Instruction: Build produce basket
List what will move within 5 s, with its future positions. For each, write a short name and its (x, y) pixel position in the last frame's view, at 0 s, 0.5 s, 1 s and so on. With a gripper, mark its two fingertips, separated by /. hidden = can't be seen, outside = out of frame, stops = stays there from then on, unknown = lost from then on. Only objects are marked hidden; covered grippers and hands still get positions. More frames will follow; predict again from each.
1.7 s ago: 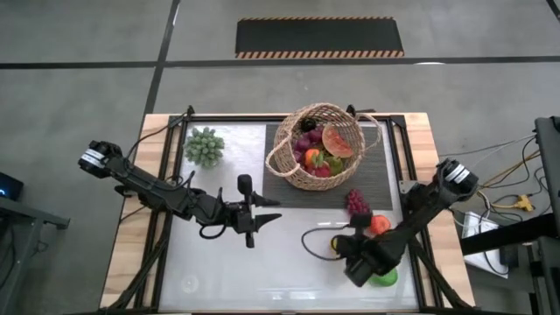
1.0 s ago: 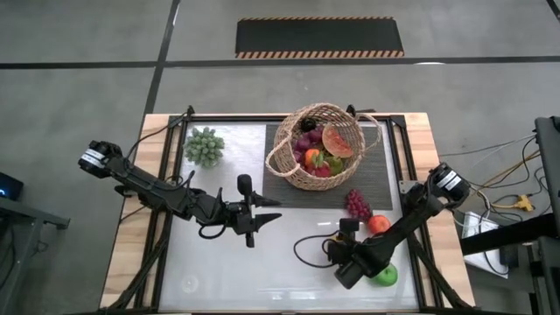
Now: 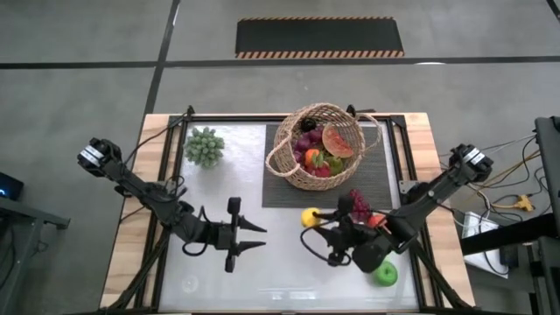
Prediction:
yellow lemon: (312, 218) (314, 171) (317, 134) (317, 141) (317, 144) (317, 144) (318, 144) (318, 144) (318, 144) (318, 144) hidden
red apple: (379, 225) (379, 225) (379, 225) (379, 225) (379, 225) hidden hidden hidden hidden (328, 224) (305, 160)
robot's left gripper: (267, 232)/(266, 242) (268, 229)/(267, 239) (266, 221)/(267, 231) (265, 214)/(266, 224) (266, 209)/(268, 219) (266, 208)/(268, 217) (265, 205)/(267, 213) (265, 205)/(267, 213) (265, 204)/(267, 213) (264, 200)/(266, 208) (257, 195)/(259, 203)
robot's right gripper: (311, 224)/(312, 216) (315, 186)/(318, 180) (311, 133)/(318, 126) (305, 138)/(315, 127) (310, 196)/(314, 183) (352, 219)/(365, 207) (373, 227)/(391, 217) (373, 233)/(390, 222) (370, 248)/(380, 237) (327, 237)/(330, 220) (306, 168)/(314, 152)

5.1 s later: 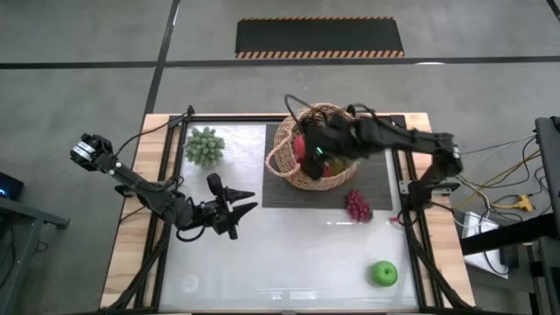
red apple: (304, 147) (297, 144) (292, 142) (292, 138) stops
robot's right gripper: (306, 155)/(316, 140) (307, 138)/(315, 124) (293, 141)/(300, 126) (293, 134)/(301, 118) (302, 148)/(313, 130) (325, 240)/(331, 221) (354, 278)/(366, 262) (380, 270)/(396, 257) (385, 273)/(403, 262) (377, 274)/(396, 265) (374, 281)/(392, 272)

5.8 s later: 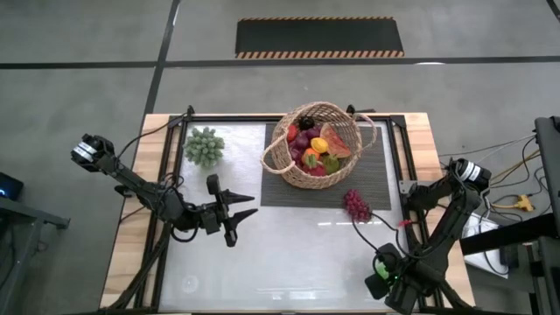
green apple: (385, 272) (387, 272) (388, 271) (389, 270) (387, 266) (385, 259) (382, 245) (384, 238) (386, 236) stops
robot's left gripper: (254, 199)/(257, 208) (254, 199)/(257, 208) (254, 199)/(257, 208) (254, 199)/(257, 208) (254, 199)/(257, 208) (254, 199)/(257, 208) (257, 201)/(259, 210) (277, 230)/(277, 236) (297, 234)/(297, 235) stops
robot's right gripper: (379, 283)/(397, 274) (384, 286)/(403, 277) (388, 283)/(408, 274) (389, 276)/(409, 268) (385, 281)/(401, 269) (383, 270)/(400, 260) (387, 260)/(403, 247) (383, 259)/(393, 241) (384, 239)/(402, 228) (383, 246)/(398, 232) (383, 245)/(400, 235)

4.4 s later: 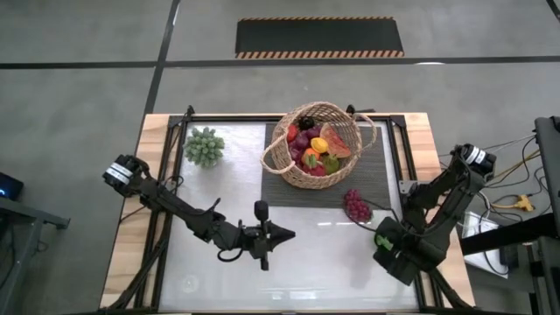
green apple: (388, 240) (389, 238) (387, 234) (382, 225) (372, 226) (362, 229) (346, 233) (313, 239) (306, 247) (305, 244) (305, 243)
robot's left gripper: (295, 234)/(295, 235) (295, 234)/(295, 235) (294, 234)/(294, 235) (294, 235)/(294, 235) (294, 234)/(294, 235) (293, 234)/(293, 235) (293, 236)/(293, 237) (292, 237)/(291, 250) (294, 236)/(291, 257) (299, 237)/(295, 257) (303, 241)/(301, 250)
robot's right gripper: (383, 246)/(397, 230) (383, 245)/(401, 236) (382, 241)/(398, 231) (379, 237)/(398, 226) (373, 227)/(391, 216) (373, 228)/(388, 218) (340, 245)/(346, 226) (315, 254)/(320, 232) (313, 257)/(312, 234) stops

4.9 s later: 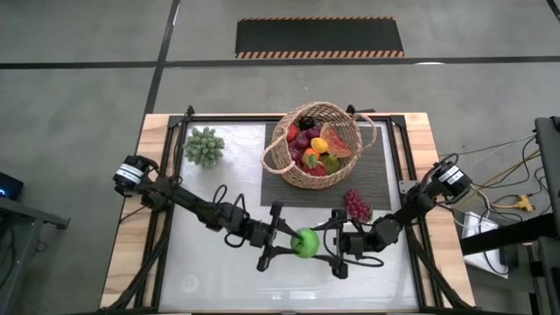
green apple: (304, 242) (305, 243) (304, 242) (305, 223) (317, 160) (325, 134) (318, 132) (306, 125) (301, 122) stops
robot's left gripper: (303, 240)/(300, 252) (302, 247)/(302, 247) (302, 247)/(302, 247) (304, 226)/(304, 226) (319, 160)/(319, 160) (329, 128)/(329, 128) (320, 118)/(321, 120) (324, 123)/(327, 129) (305, 179)/(306, 186) (292, 205)/(292, 213) (290, 205)/(290, 213)
robot's right gripper: (311, 254)/(311, 231) (311, 253)/(311, 230) (310, 252)/(311, 225) (317, 234)/(324, 209) (344, 244)/(352, 218) (342, 249)/(350, 223) (342, 249)/(349, 223) (343, 249)/(349, 223) (341, 246)/(347, 222) (333, 238)/(341, 216) (321, 243)/(326, 222)

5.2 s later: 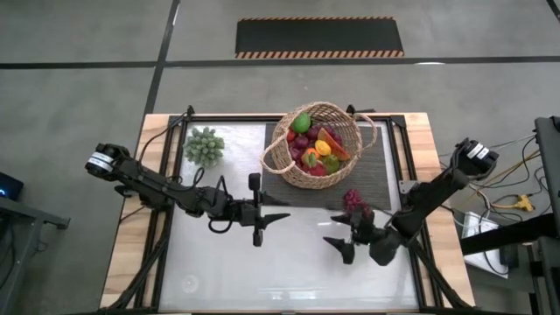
red grape bunch: (357, 206) (357, 206) (357, 206) (357, 206) (356, 207) (344, 227) (330, 203) (316, 160) (305, 145) stops
robot's left gripper: (290, 205)/(290, 213) (290, 205)/(290, 213) (290, 205)/(290, 213) (290, 205)/(290, 213) (290, 205)/(290, 213) (289, 204)/(289, 212) (284, 204)/(284, 212) (275, 198)/(276, 206) (268, 196)/(268, 204) stops
robot's right gripper: (323, 237)/(329, 219) (346, 221)/(361, 207) (358, 212)/(370, 202) (357, 210)/(365, 203) (358, 211)/(359, 210) (351, 227)/(351, 226) (329, 218)/(329, 217) (321, 141)/(321, 141) (326, 118)/(326, 118) (323, 121)/(325, 119) (325, 127)/(331, 122)

